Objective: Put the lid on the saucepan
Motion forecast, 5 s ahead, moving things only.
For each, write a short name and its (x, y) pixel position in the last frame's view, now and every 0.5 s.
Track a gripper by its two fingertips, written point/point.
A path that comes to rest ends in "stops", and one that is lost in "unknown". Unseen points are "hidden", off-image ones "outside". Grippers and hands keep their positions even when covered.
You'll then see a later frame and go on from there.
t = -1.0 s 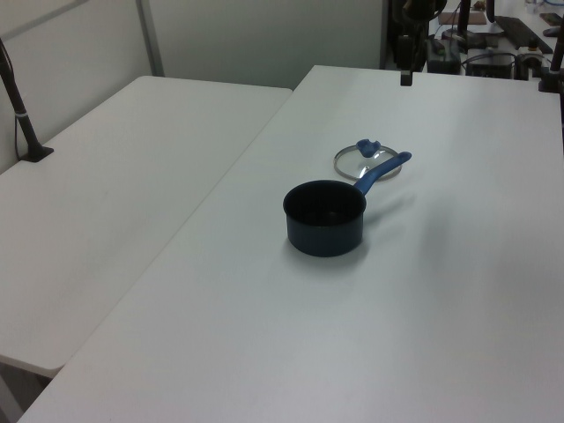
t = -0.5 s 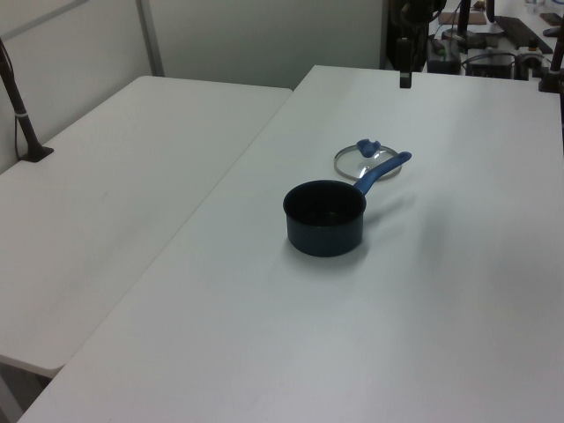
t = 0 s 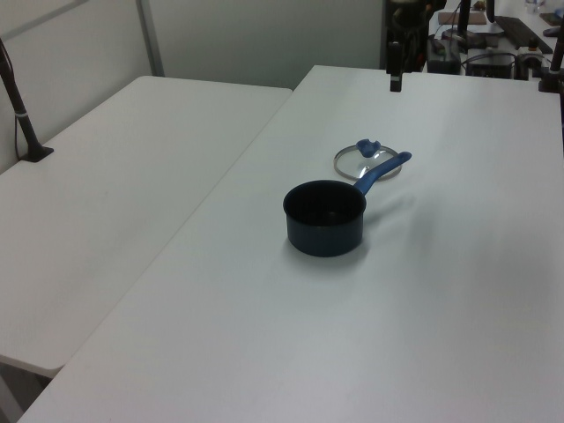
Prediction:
glass lid with blue knob: (368, 160) (368, 160) (368, 160) (370, 159) (368, 160) (365, 159) (356, 142) (346, 141) (336, 170) (331, 190) (325, 200)
gripper: (406, 74)/(396, 92) (381, 105)/(369, 122) (375, 130)/(364, 147) (376, 142)/(369, 156) (373, 144)/(367, 159) (371, 147)/(366, 160) (362, 128)/(356, 141) (354, 119)/(348, 131) (339, 154)/(334, 170) (334, 176)/(329, 192) (329, 183)/(325, 200)

